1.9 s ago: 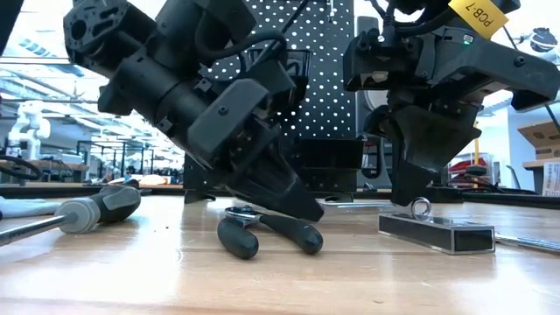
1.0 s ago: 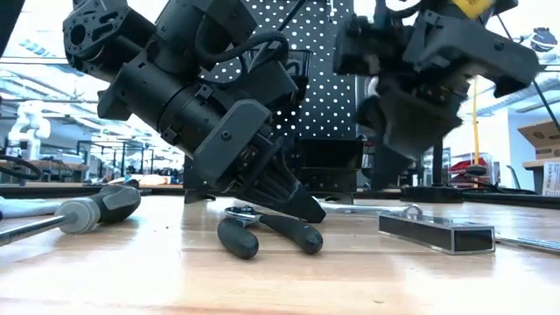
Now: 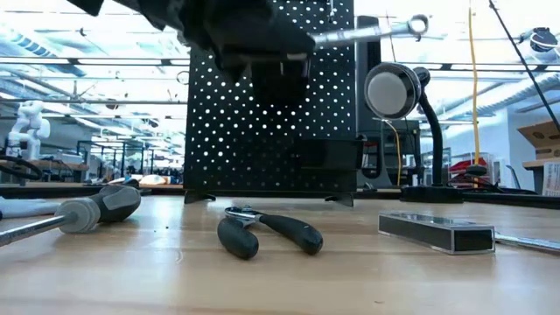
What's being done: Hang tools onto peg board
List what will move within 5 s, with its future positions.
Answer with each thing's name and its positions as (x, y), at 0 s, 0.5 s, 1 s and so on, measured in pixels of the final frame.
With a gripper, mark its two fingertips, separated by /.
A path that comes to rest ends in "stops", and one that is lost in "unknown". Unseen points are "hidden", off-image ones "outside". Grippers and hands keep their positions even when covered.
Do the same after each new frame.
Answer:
small silver wrench: (357, 36) (353, 5) (353, 5) (353, 5) (352, 9) (352, 14) (352, 19) hidden hidden hidden hidden
robot's left gripper: (308, 50)/(308, 48) (304, 24)/(304, 21) (304, 24)/(304, 21) (304, 24)/(304, 21) (304, 24)/(304, 21) (306, 30)/(306, 28) (306, 33)/(306, 31) (306, 34)/(306, 32) (302, 24)/(304, 13) outside outside
robot's right gripper: outside outside outside outside outside outside/(329, 4) (329, 23)/(322, 40) (326, 37)/(324, 41) (311, 28)/(311, 28) outside outside

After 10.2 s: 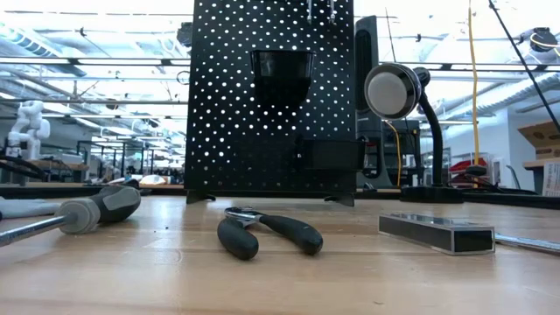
large silver wrench: (536, 244) (536, 244) (536, 244) (536, 244) (536, 244) (535, 244) (522, 240) (471, 227) (429, 219) (405, 221) (398, 221)
robot's left gripper: outside outside outside outside outside outside outside outside outside (234, 103)/(228, 102) (280, 131)/(280, 131)
robot's right gripper: outside outside outside/(417, 6) (552, 141)/(542, 144) outside outside (541, 249)/(534, 244) (475, 226)/(475, 226) (400, 200)/(400, 200) (375, 180)/(375, 180) (457, 182)/(457, 182)

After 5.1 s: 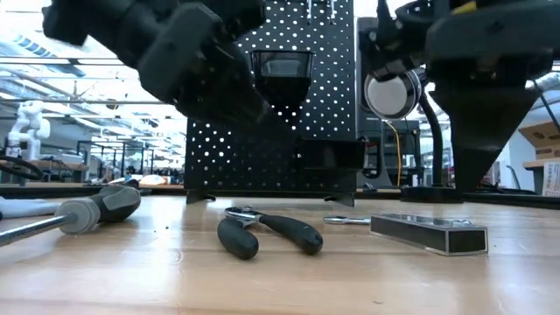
robot's left gripper: (291, 141)/(292, 141) (296, 163)/(298, 165) (319, 131)/(322, 129) (319, 147)/(321, 143) (322, 181)/(326, 182) (330, 175)/(335, 174) (330, 177)/(334, 176) (319, 192)/(319, 196) (313, 201)/(312, 211) (342, 206)/(343, 218) (344, 209)/(344, 219)
robot's right gripper: (467, 186)/(467, 186) (439, 144)/(439, 144) (469, 125)/(469, 125) (484, 174)/(484, 174) (467, 193)/(467, 193) (451, 204)/(451, 204) (459, 219)/(459, 219) stops

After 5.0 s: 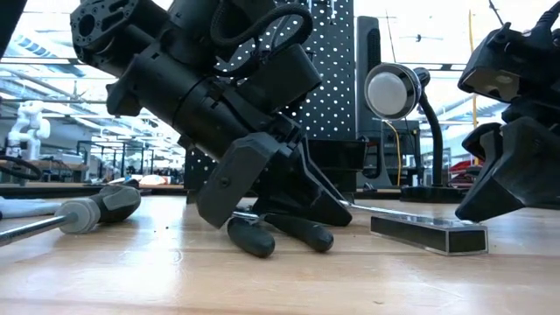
large silver wrench: (406, 215) (415, 221) (422, 226) (422, 226) (422, 226) (422, 226) (422, 226) (422, 226) (422, 226) (419, 222) (417, 219)
robot's left gripper: (344, 209)/(344, 219) (350, 209)/(351, 213) (351, 211)/(352, 216) (348, 208)/(350, 216) (347, 208)/(350, 217) (347, 208)/(350, 216) (347, 208)/(350, 216) (347, 207)/(350, 216) (348, 207)/(350, 215) (352, 199)/(355, 206) (349, 193)/(351, 204)
robot's right gripper: (460, 220)/(460, 220) (461, 223)/(461, 223) (461, 222)/(461, 222) (448, 179)/(448, 179) (491, 202)/(491, 202) (492, 204)/(492, 204) (484, 200)/(484, 200) (483, 199)/(483, 199) (485, 215)/(485, 215) (492, 232)/(492, 232) (495, 234)/(495, 234)

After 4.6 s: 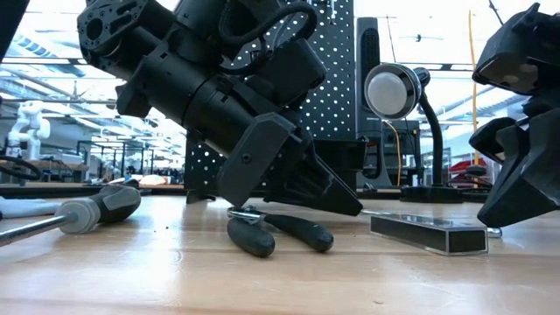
large silver wrench: (418, 220) (417, 219) (419, 219) (419, 220) (417, 220) (409, 223) (415, 218) (423, 215) (450, 195) (452, 196) (377, 100)
black-handled pliers: (275, 230) (272, 225) (272, 228) (259, 230) (261, 230) (261, 230) (256, 230) (241, 235) (233, 237) stops
black rectangular case with silver edges: (429, 234) (429, 234) (429, 234) (429, 234) (429, 234) (429, 234) (429, 235) (431, 236) (442, 238) (447, 240) (448, 240)
robot's left gripper: (352, 199)/(355, 206) (348, 194)/(350, 206) (357, 232)/(357, 248) (351, 247)/(350, 265) (349, 257)/(349, 258) (330, 208)/(330, 221) (337, 203)/(333, 231) (358, 209)/(352, 232) (377, 202)/(377, 205) (380, 201)/(380, 203) (327, 106)/(327, 107)
robot's right gripper: (492, 231)/(492, 231) (495, 234)/(495, 234) (490, 235)/(490, 235) (490, 235)/(490, 235) (489, 235)/(489, 235) (491, 236)/(491, 236) (493, 237)/(493, 237) (495, 238)/(495, 238) (500, 241)/(500, 241) (500, 239)/(500, 239) (431, 142)/(429, 141)

